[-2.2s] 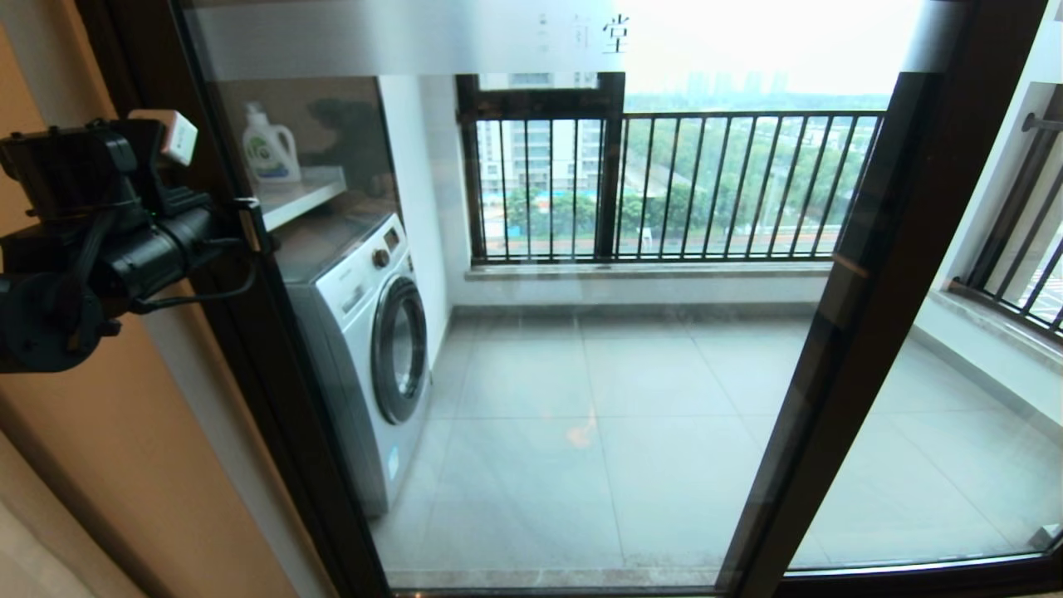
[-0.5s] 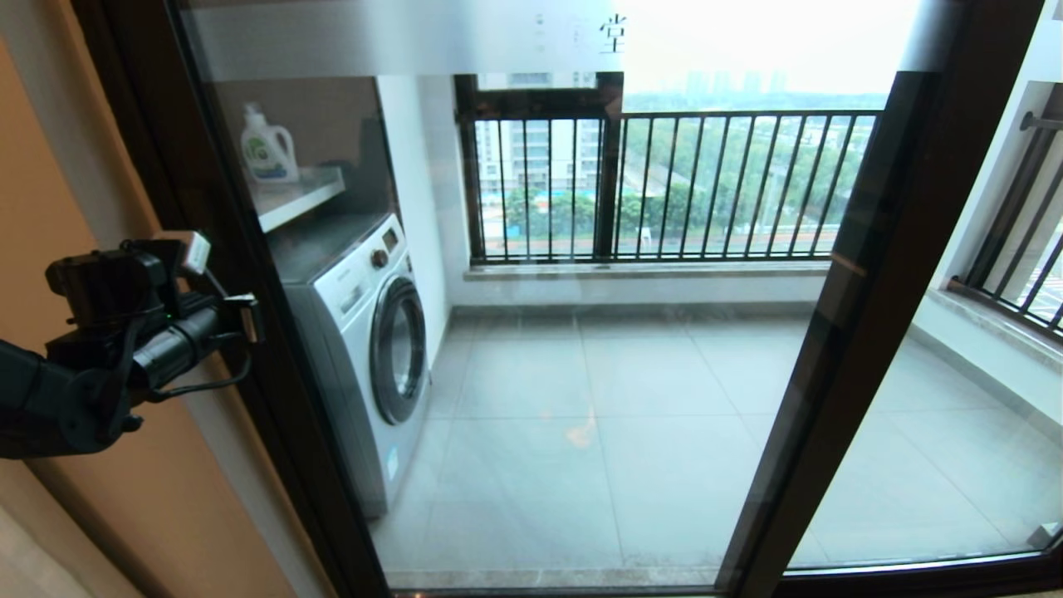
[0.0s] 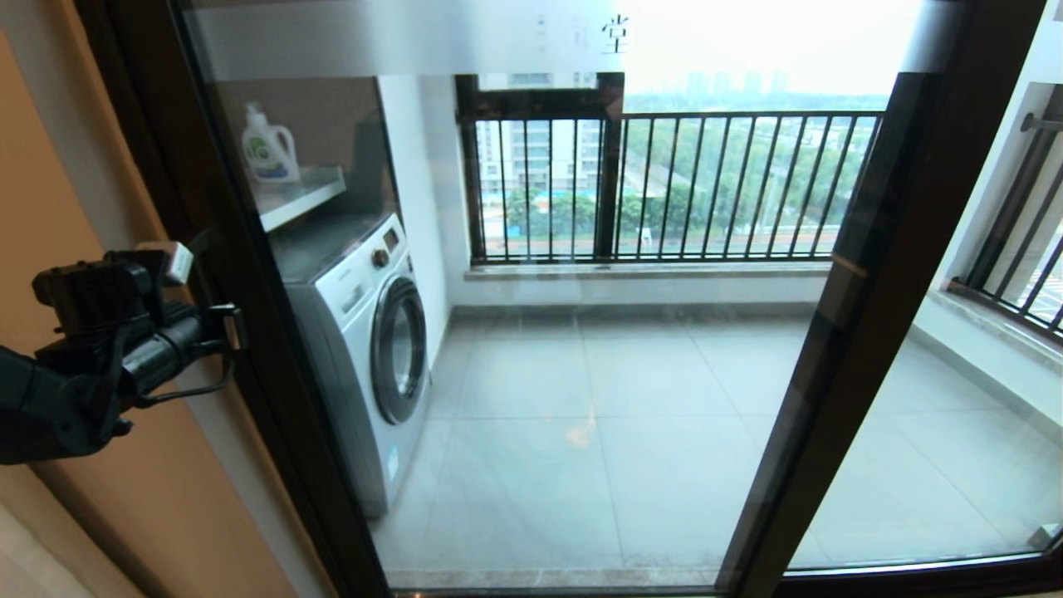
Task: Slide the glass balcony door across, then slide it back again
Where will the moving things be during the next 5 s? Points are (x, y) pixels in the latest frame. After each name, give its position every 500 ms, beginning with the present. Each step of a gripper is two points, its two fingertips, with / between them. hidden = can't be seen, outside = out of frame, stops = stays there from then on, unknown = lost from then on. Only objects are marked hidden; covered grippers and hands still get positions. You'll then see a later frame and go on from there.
left gripper: (233, 317)/(237, 322) (225, 319)/(230, 324) (209, 324)/(214, 329) (184, 298)/(189, 303) (171, 267)/(176, 272) (193, 260)/(196, 265) (202, 259)/(206, 264) stops

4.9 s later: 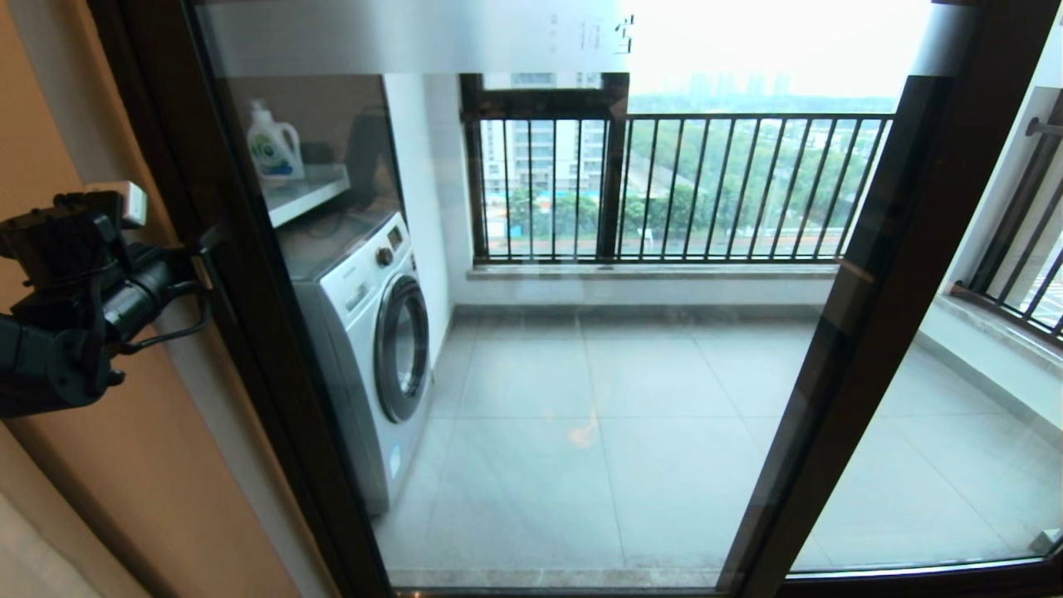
black-framed sliding glass door: (581, 276) (591, 276) (627, 278) (673, 280) (706, 282) (733, 285) (747, 287) (758, 288) (769, 290) (788, 292) (806, 294)
left gripper: (209, 257)/(213, 262) (217, 257)/(220, 262) (256, 253)/(260, 258) (315, 248)/(319, 252) (364, 248)/(368, 252) (405, 248)/(409, 252) (432, 247)/(436, 252) (461, 246)/(464, 251) (490, 245)/(493, 250) (530, 252)/(533, 257) (553, 261)/(556, 266)

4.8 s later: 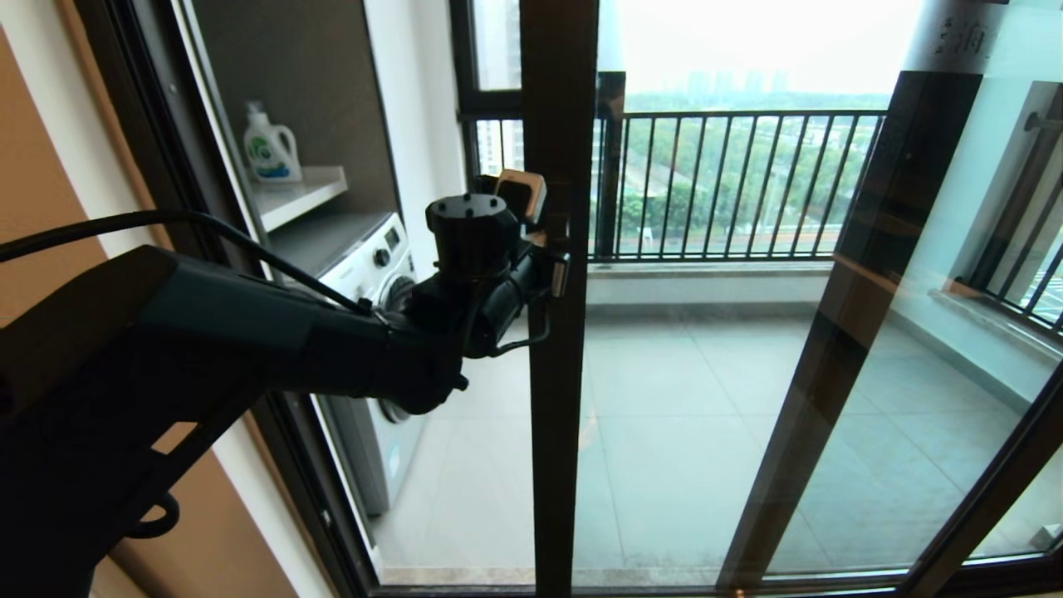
left gripper: (558, 259)/(561, 264) (545, 264)/(548, 269) (469, 268)/(473, 273) (337, 269)/(342, 274) outside outside outside outside outside outside outside

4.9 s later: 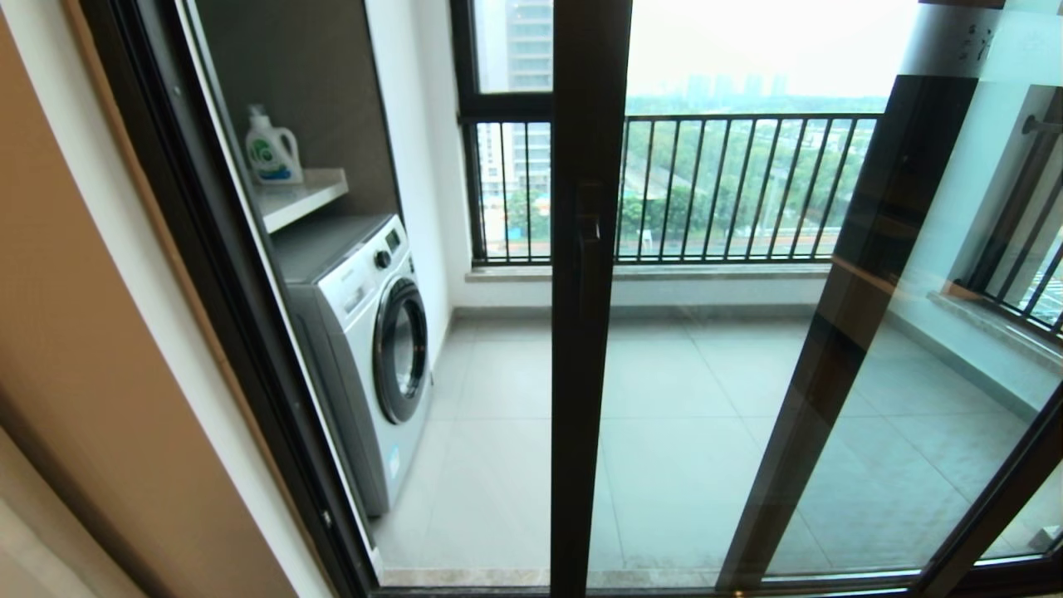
right gripper: outside outside outside outside (807, 385)/(814, 372) (693, 368)/(698, 357) (594, 349)/(599, 340) (568, 310)/(572, 303) (549, 289)/(552, 283) (543, 286)/(546, 279) (543, 279)/(546, 272)

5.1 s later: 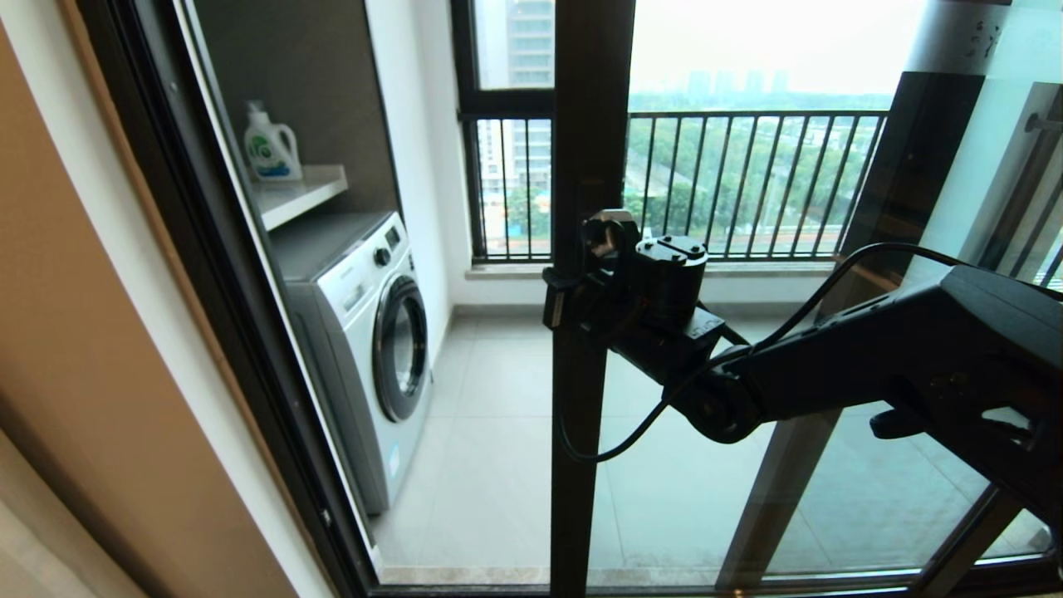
black-framed sliding glass door: (817, 296) (817, 296) (821, 296) (830, 299) (847, 302) (865, 305) (878, 308) (891, 311) (907, 316) (921, 321) (933, 325)
right gripper: (543, 276)/(546, 269) (549, 274)/(552, 267) (558, 274)/(561, 267) (580, 270)/(584, 263) (618, 266)/(622, 259) (662, 261)/(665, 255) (699, 258)/(703, 251) (736, 255)/(740, 248) (774, 252)/(777, 245) (814, 251)/(818, 245) (854, 252)/(858, 245)

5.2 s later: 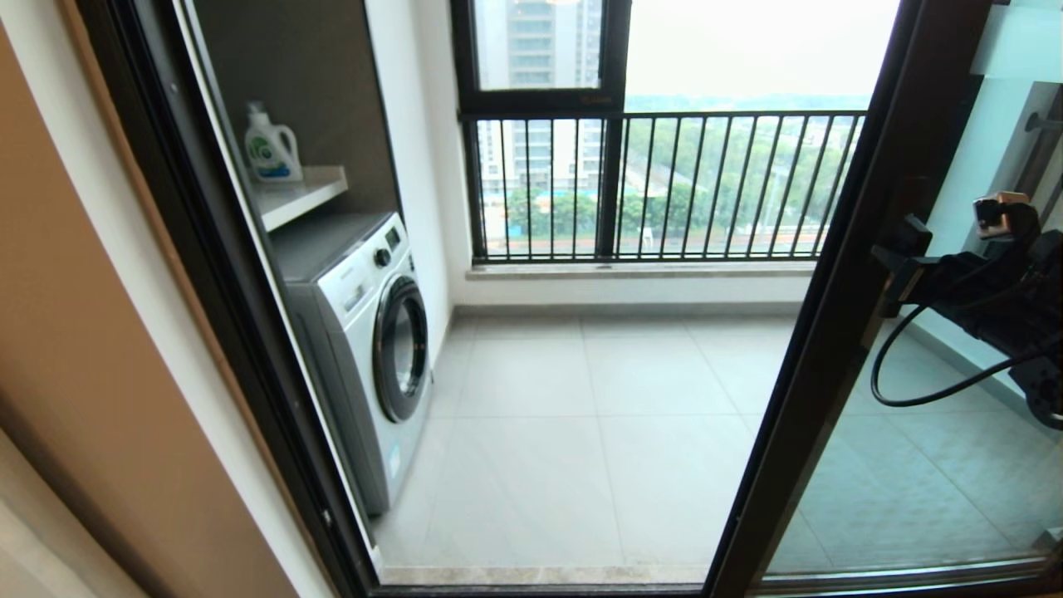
black-framed sliding glass door: (938, 327) (940, 329) (940, 329) (940, 329) (940, 329) (942, 330) (947, 332) (956, 336) stops
right gripper: (870, 252)/(874, 246) (880, 251)/(883, 244) (843, 236)/(846, 230) (818, 229)/(821, 223) (815, 231)/(819, 224) (821, 233)/(824, 227) (833, 235)/(837, 228) (856, 237)/(859, 231) (862, 240)/(865, 234) (857, 248)/(861, 241) (850, 254)/(855, 248)

